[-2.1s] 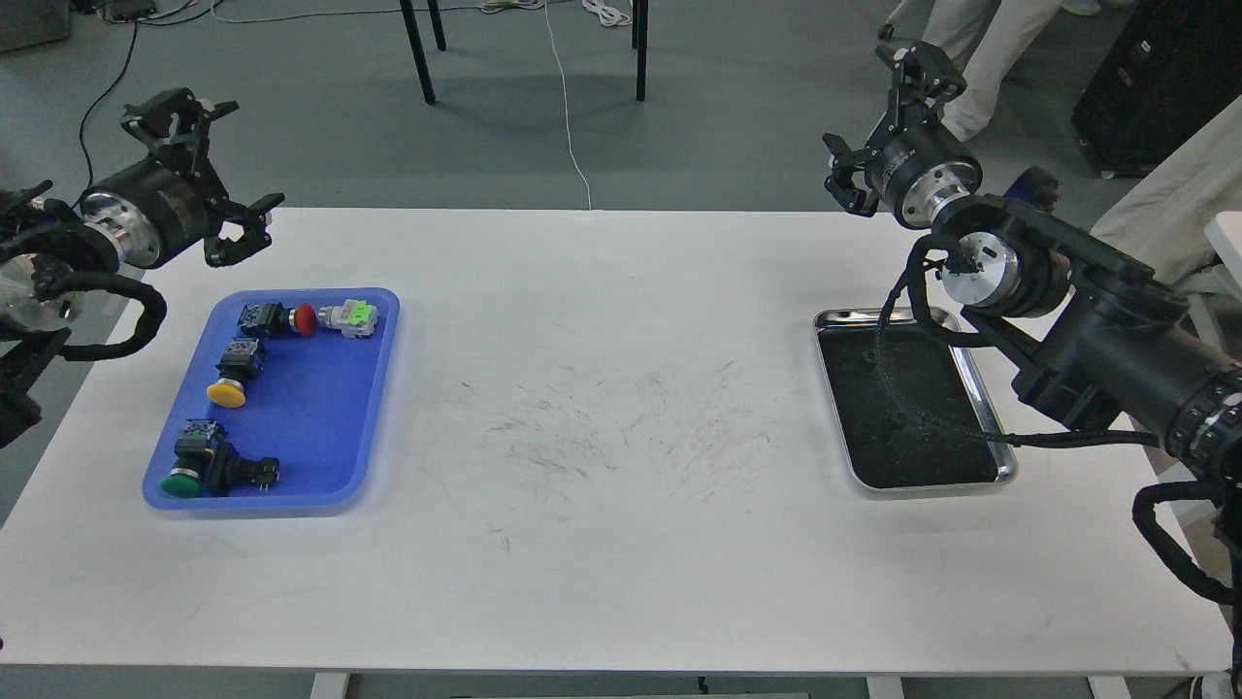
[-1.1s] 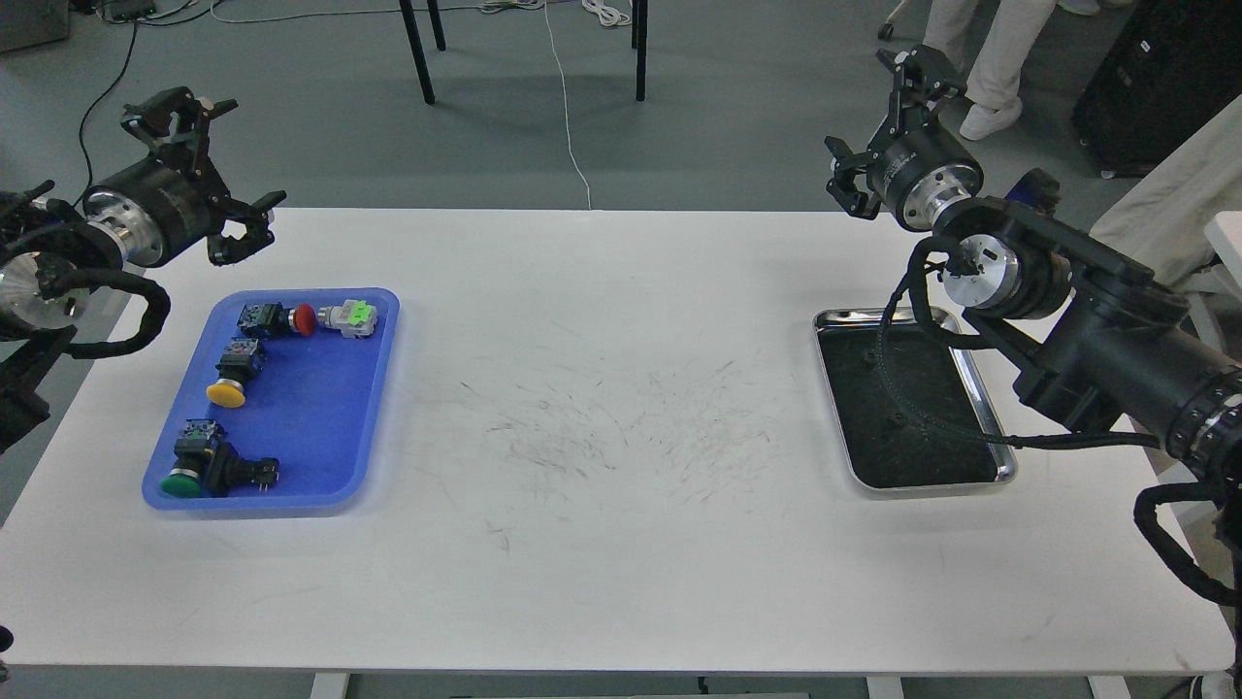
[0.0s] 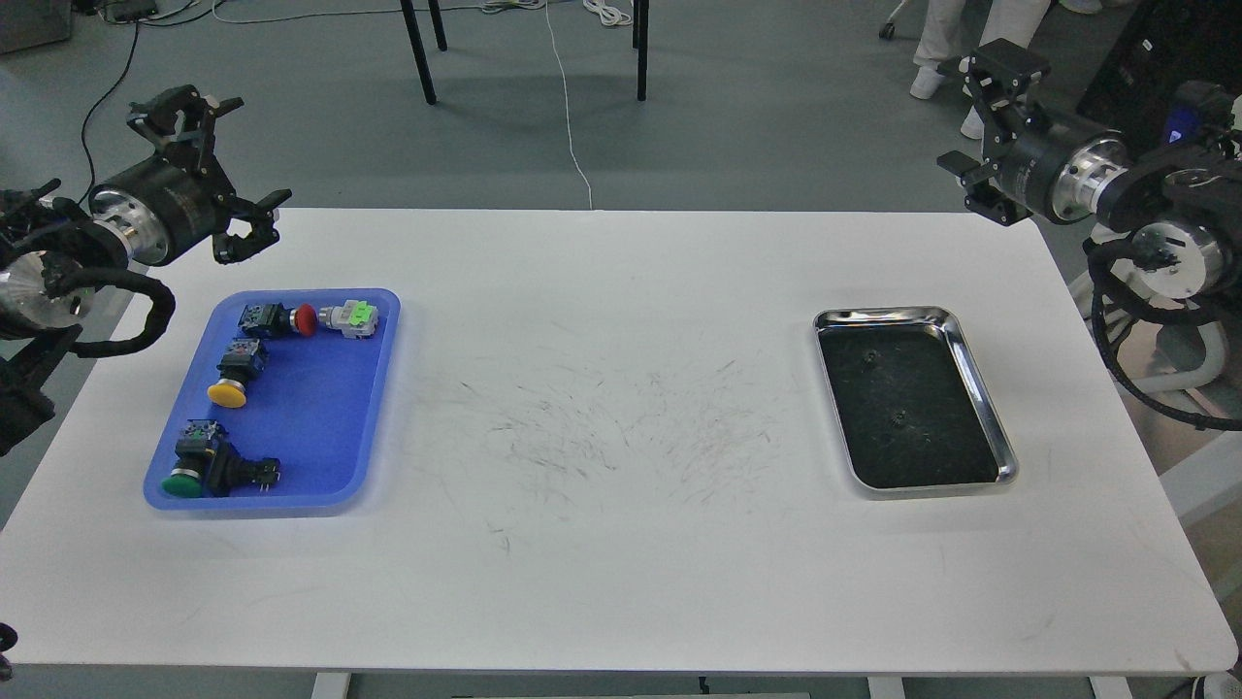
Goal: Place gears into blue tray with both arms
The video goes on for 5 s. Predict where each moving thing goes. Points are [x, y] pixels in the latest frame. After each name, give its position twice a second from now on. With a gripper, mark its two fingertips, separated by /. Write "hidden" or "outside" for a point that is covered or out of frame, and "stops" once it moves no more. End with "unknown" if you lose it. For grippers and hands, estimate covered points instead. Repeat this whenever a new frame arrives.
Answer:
robot's left gripper: [239, 107]/[286, 189] [229, 104]/[278, 186] [228, 107]/[277, 188] [228, 112]/[277, 193] [231, 120]/[280, 200] [233, 130]/[280, 210] [232, 134]/[280, 213] stops
robot's right gripper: [958, 65]/[953, 151] [905, 142]/[959, 179] [859, 258]/[923, 242] [843, 329]/[896, 300] [863, 362]/[912, 337] [874, 367]/[921, 344] [874, 368]/[906, 352] [883, 363]/[887, 361] [863, 372]/[885, 360] [863, 347]/[903, 327] [853, 353]/[886, 338]

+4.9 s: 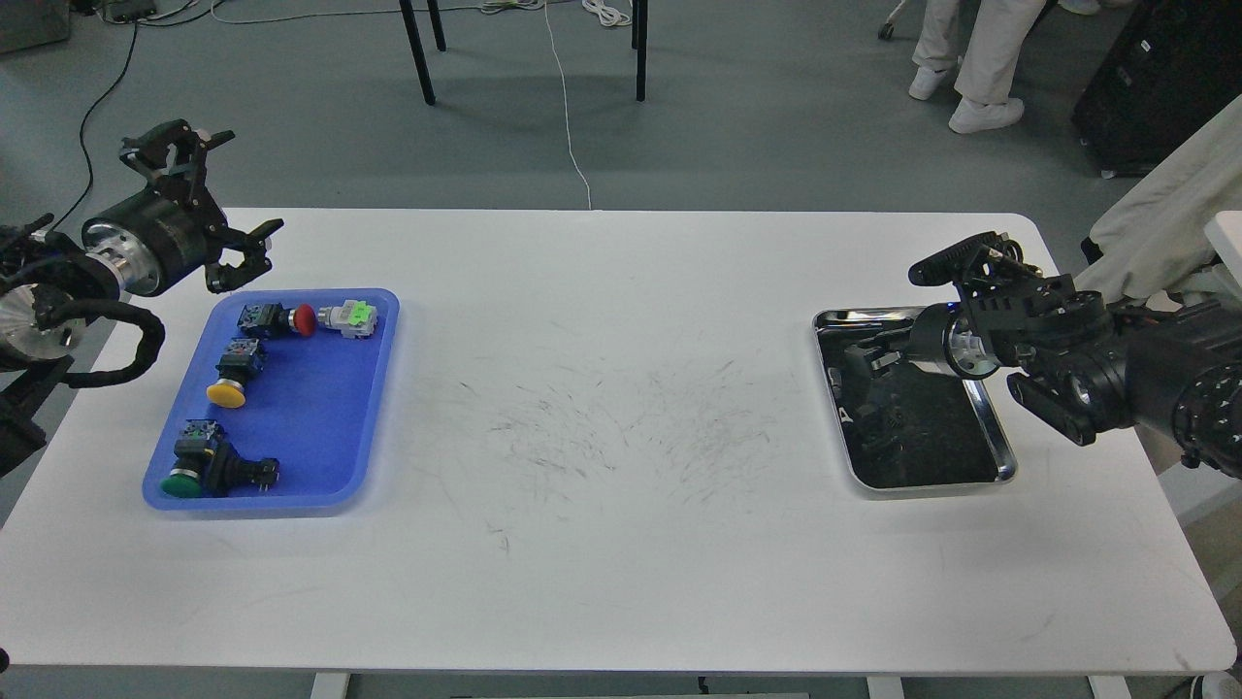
small black gear: [869, 357] [860, 361] [860, 361] [847, 327] [696, 226] [621, 197] [548, 251] [508, 393] [542, 457] [559, 464] [555, 466]
robot's left gripper: [230, 140]/[278, 218] [231, 140]/[278, 219] [231, 141]/[278, 219] [230, 141]/[278, 219] [191, 131]/[242, 212] [142, 122]/[195, 206] [119, 127]/[172, 213] [96, 112]/[150, 204] [81, 114]/[136, 207] [71, 104]/[127, 199] [55, 98]/[112, 194]
robot's right gripper: [854, 352]/[890, 335] [856, 364]/[875, 354] [864, 362]/[865, 362] [856, 334]/[857, 334] [710, 212]/[710, 212] [625, 199]/[625, 199] [561, 251]/[562, 251] [495, 377]/[495, 376] [550, 466]/[550, 465] [569, 473]/[569, 472] [557, 467]/[557, 467]

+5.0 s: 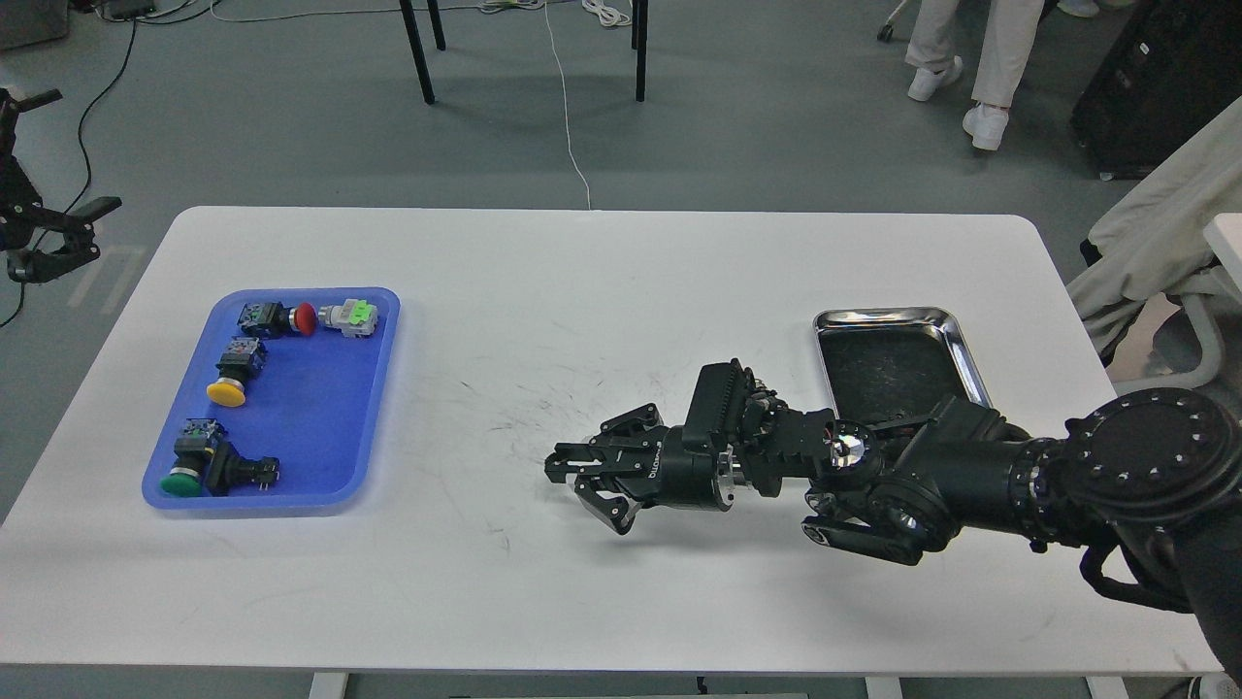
small black gear: [555, 466] [561, 480] [524, 482] stops
robot's left gripper: [55, 98]/[112, 194] [42, 91]/[100, 190] [12, 80]/[77, 181] outside/[38, 188] outside/[38, 166] [13, 107]/[85, 197] [64, 125]/[123, 210] [150, 158]/[169, 240] [223, 124]/[222, 201] [233, 132]/[227, 205] [289, 222]/[276, 287]
robot's right gripper: [557, 468]/[558, 468] [558, 506]/[575, 464] [540, 477]/[564, 427] [513, 283]/[557, 244] [607, 1]/[664, 25] [739, 20]/[766, 88] [797, 58]/[812, 132] [878, 96]/[864, 173] [879, 101]/[862, 178] [881, 116]/[865, 191] [880, 119]/[864, 194]

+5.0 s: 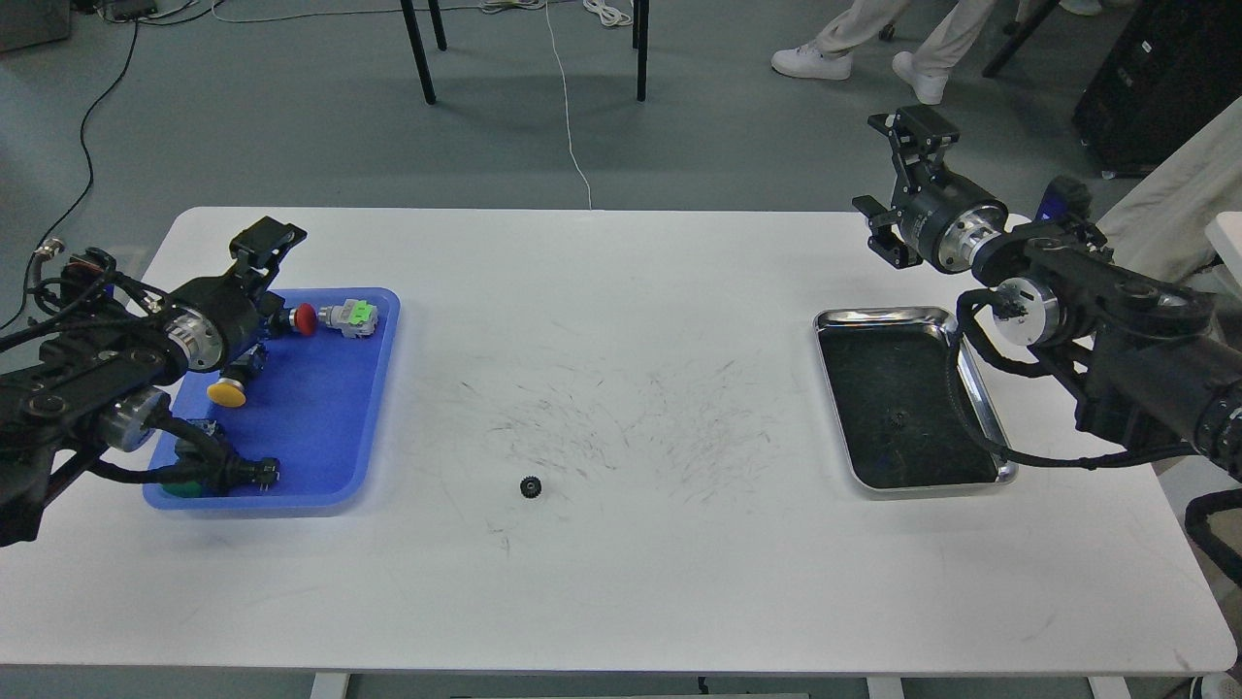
robot's left gripper: [291, 225]/[277, 289] [373, 254]/[324, 292] [495, 247]/[433, 249] [545, 278]/[484, 241] [569, 344]/[520, 292] [578, 461]/[554, 386] [571, 504]/[556, 434] [542, 526]/[540, 459] [538, 505]/[537, 465] [530, 506]/[529, 467] [531, 503]/[530, 476]
robot's right gripper: [880, 120]/[864, 194] [877, 128]/[860, 202] [873, 131]/[859, 204] [871, 133]/[859, 206] [873, 135]/[862, 208] [908, 158]/[888, 228] [934, 168]/[905, 237] [940, 164]/[911, 232] stops

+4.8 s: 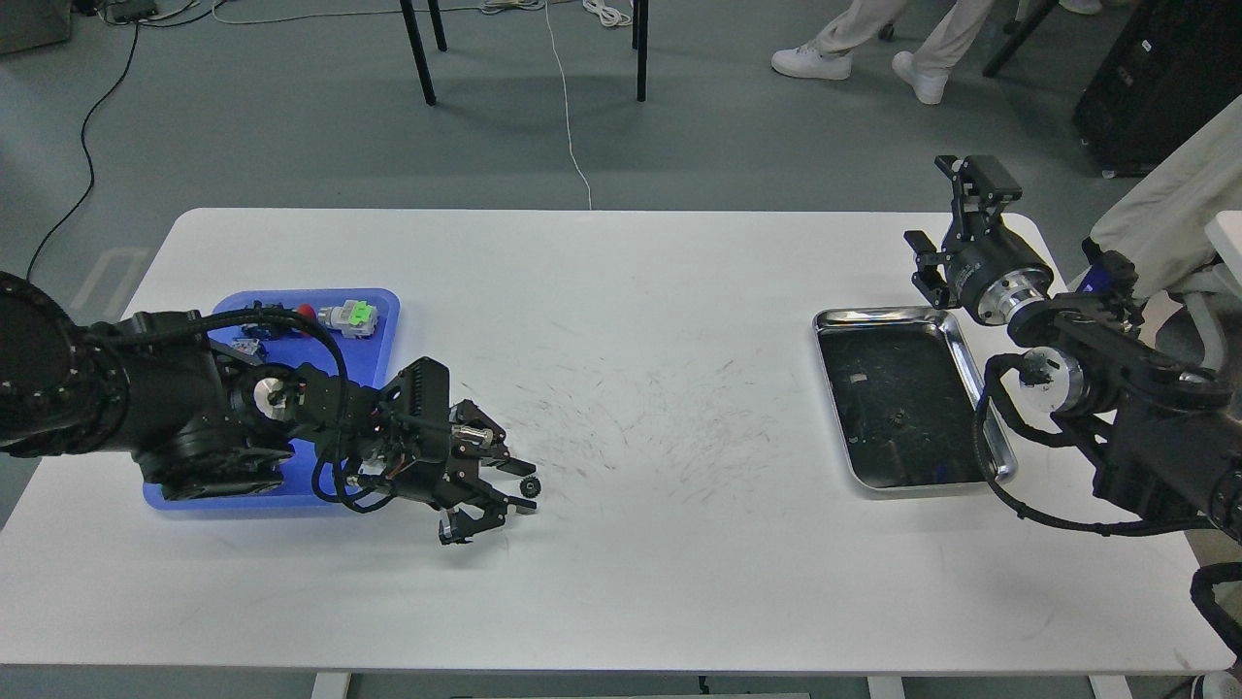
small black gear: [530, 485] [531, 488] [518, 471] [449, 374] [357, 331] [313, 351] [308, 361] [320, 376] stops
robot's left gripper: [532, 508]/[531, 478] [529, 505]/[528, 491] [522, 490]/[521, 480] [497, 384]/[495, 376] [351, 332]/[347, 326] [316, 354]/[311, 348] [317, 372]/[303, 353] [319, 366]/[297, 341] [265, 206]/[230, 195] outside/[130, 29] [177, 5]/[189, 78]
robot's right gripper: [946, 163]/[916, 231] [946, 167]/[916, 235] [946, 168]/[916, 236] [944, 169]/[915, 237] [942, 164]/[912, 232] [941, 163]/[911, 231] [940, 167]/[912, 235] [939, 168]/[912, 236] [944, 164]/[916, 232] [980, 130]/[951, 204] [943, 172]/[946, 240]

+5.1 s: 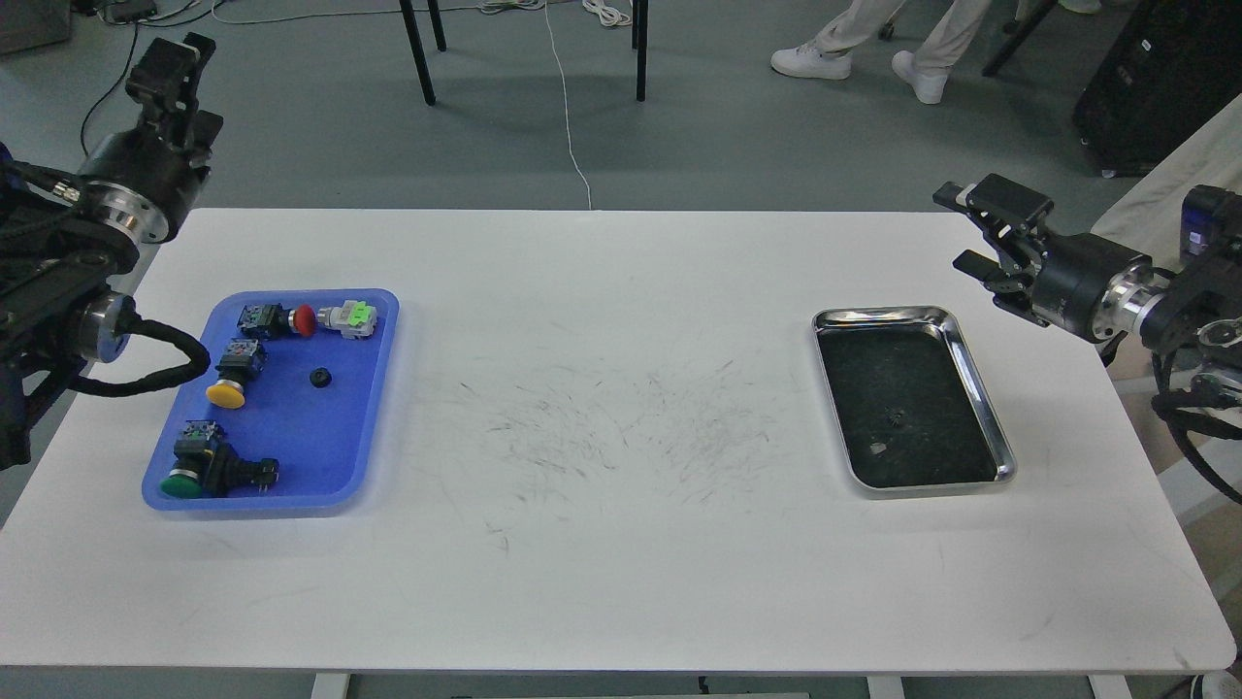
small black gear: [898, 415] [898, 415] [898, 415] [898, 415] [898, 415] [895, 421] [895, 412] [867, 341] [744, 252] [599, 305] [514, 408]
robot's left gripper: [194, 31]/[207, 103] [246, 101]/[257, 167] [235, 110]/[259, 179] [232, 111]/[256, 179] [229, 110]/[254, 179] [225, 119]/[249, 187] [227, 120]/[251, 188] [220, 118]/[245, 187] [200, 111]/[226, 181] [172, 101]/[200, 173] [161, 99]/[189, 172]
robot's right gripper: [942, 188]/[954, 252] [936, 301]/[991, 317] [897, 387]/[955, 372] [885, 421]/[925, 402] [877, 427]/[907, 411] [890, 433]/[912, 419] [898, 430]/[910, 422] [888, 367]/[890, 366] [749, 241]/[750, 241] [611, 295]/[612, 294] [519, 403]/[520, 402]

